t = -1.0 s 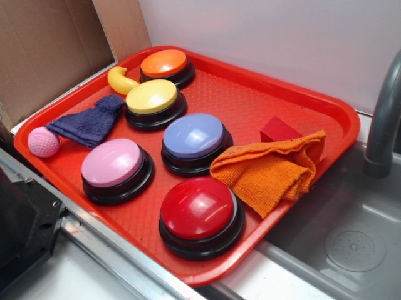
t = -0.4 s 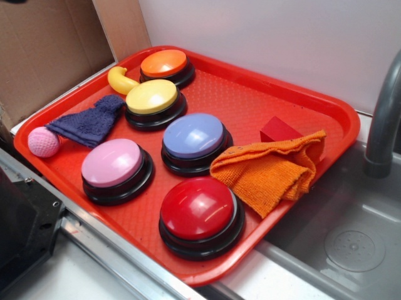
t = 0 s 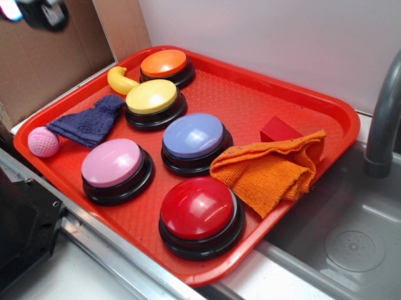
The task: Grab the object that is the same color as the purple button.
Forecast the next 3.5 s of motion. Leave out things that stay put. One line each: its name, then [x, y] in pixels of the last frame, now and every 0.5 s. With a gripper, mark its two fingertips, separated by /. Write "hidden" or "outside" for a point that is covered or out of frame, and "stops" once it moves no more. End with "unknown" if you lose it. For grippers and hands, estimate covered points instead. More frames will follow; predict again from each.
dark purple cloth: [88, 122] [88, 122] [88, 122] [88, 124] [87, 124] [87, 124] [82, 118] [95, 79]
robot's right gripper: [23, 16]/[60, 23] [52, 74]/[92, 82] [65, 102]/[103, 110] [69, 125]/[103, 131] [77, 127]/[100, 131] [81, 127]/[95, 129] [82, 108]/[92, 110] [99, 72]/[110, 73]

